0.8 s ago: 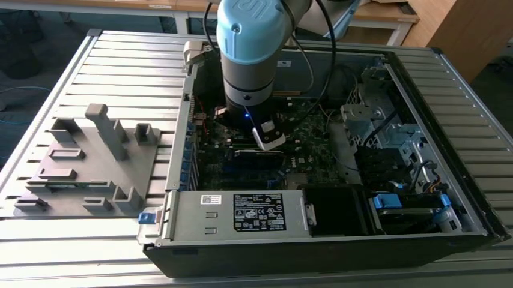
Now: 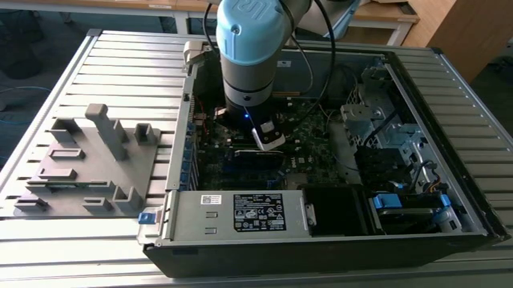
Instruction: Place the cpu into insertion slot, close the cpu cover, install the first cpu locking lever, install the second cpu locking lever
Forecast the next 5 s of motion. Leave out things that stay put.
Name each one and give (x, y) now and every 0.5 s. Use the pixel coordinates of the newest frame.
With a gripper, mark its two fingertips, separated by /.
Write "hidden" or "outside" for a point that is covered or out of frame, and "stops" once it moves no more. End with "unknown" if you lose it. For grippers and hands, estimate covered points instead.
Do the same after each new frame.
gripper: (248, 136)/(248, 136) (248, 136)/(248, 136) (248, 136)/(248, 136) (249, 135)/(248, 135) (249, 133)/(249, 133) (249, 131)/(249, 131) (249, 131)/(249, 131) (249, 130)/(249, 130) (252, 129)/(252, 129) (257, 129)/(257, 129) (259, 127)/(259, 127)

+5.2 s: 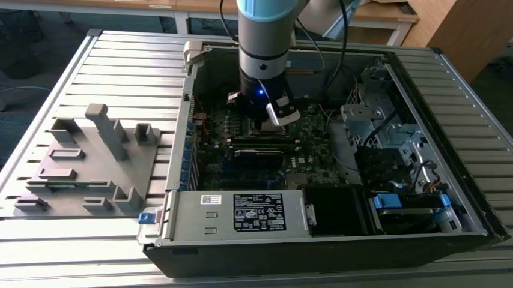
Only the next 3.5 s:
gripper: (259, 127)/(259, 127) (260, 126)/(260, 126) (264, 124)/(264, 124) (268, 122)/(268, 122) stops

